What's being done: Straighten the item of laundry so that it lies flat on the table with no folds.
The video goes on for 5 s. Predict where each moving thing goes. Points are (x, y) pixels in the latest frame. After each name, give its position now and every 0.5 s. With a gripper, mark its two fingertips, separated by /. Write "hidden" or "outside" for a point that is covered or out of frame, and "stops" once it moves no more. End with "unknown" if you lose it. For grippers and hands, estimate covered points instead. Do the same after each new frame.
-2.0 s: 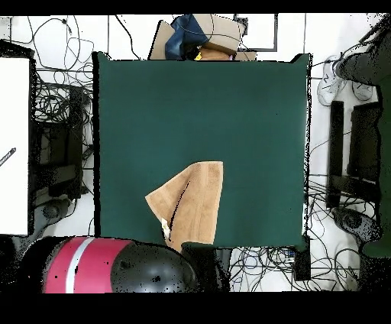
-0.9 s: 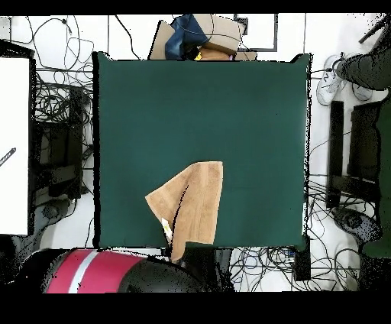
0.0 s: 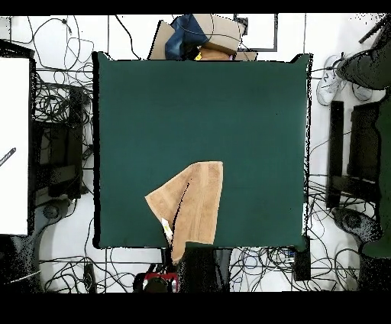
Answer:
gripper: (162, 264)/(174, 264) (162, 265)/(174, 265) (160, 265)/(172, 265) (159, 248)/(172, 247) (161, 231)/(173, 229) (163, 220)/(174, 218) (163, 220)/(175, 216) (161, 221)/(170, 215) (157, 219)/(165, 210) (165, 210)/(172, 201) (173, 193)/(179, 182)

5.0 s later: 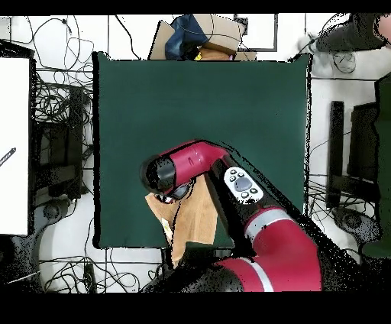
gripper: (173, 193)/(179, 182) (178, 185)/(184, 175) (184, 184)/(190, 174) (188, 182)/(194, 172) (197, 180)/(202, 169) (199, 174)/(203, 164) (198, 167)/(203, 156) (201, 158)/(206, 148) (203, 149)/(209, 139) (194, 146)/(199, 136) (190, 151)/(195, 141)

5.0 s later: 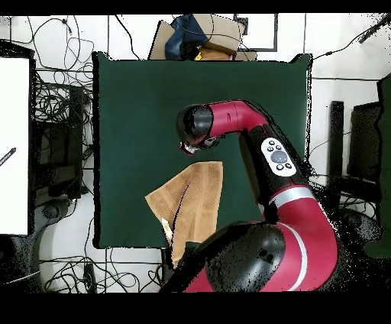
gripper: (190, 151)/(195, 141) (195, 151)/(201, 141) (204, 149)/(210, 140) (204, 152)/(209, 143) (204, 161)/(210, 151) (203, 168)/(208, 158) (208, 171)/(213, 162) (210, 171)/(215, 162) stops

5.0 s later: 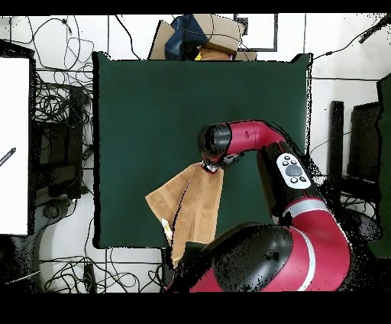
gripper: (211, 171)/(217, 162) (212, 169)/(218, 160) (212, 168)/(218, 158) (214, 165)/(216, 161) (214, 163)/(214, 163) (214, 163)/(214, 163) (211, 168)/(216, 159) (213, 163)/(213, 163) stops

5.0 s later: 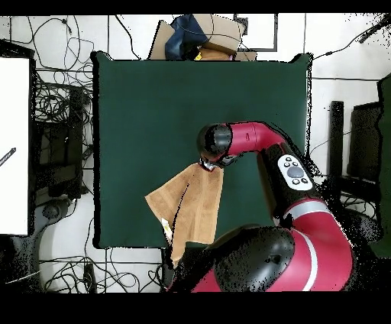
gripper: (210, 164)/(211, 163) (208, 168)/(213, 159) (206, 168)/(212, 159) (206, 168)/(212, 159) (201, 170)/(206, 161) (192, 169)/(197, 160) (188, 168)/(193, 159) (187, 164)/(187, 164) (184, 165)/(184, 165) (184, 165)/(184, 165) (186, 162)/(186, 162)

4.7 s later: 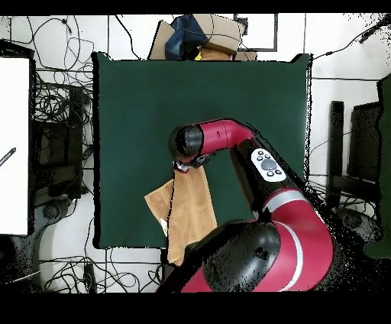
gripper: (184, 165)/(184, 165) (188, 159)/(188, 159) (192, 154)/(192, 154) (193, 155)/(193, 155) (200, 161)/(201, 157) (199, 166)/(203, 157) (201, 167)/(205, 158) (201, 168)/(205, 158) (202, 172)/(207, 163) stops

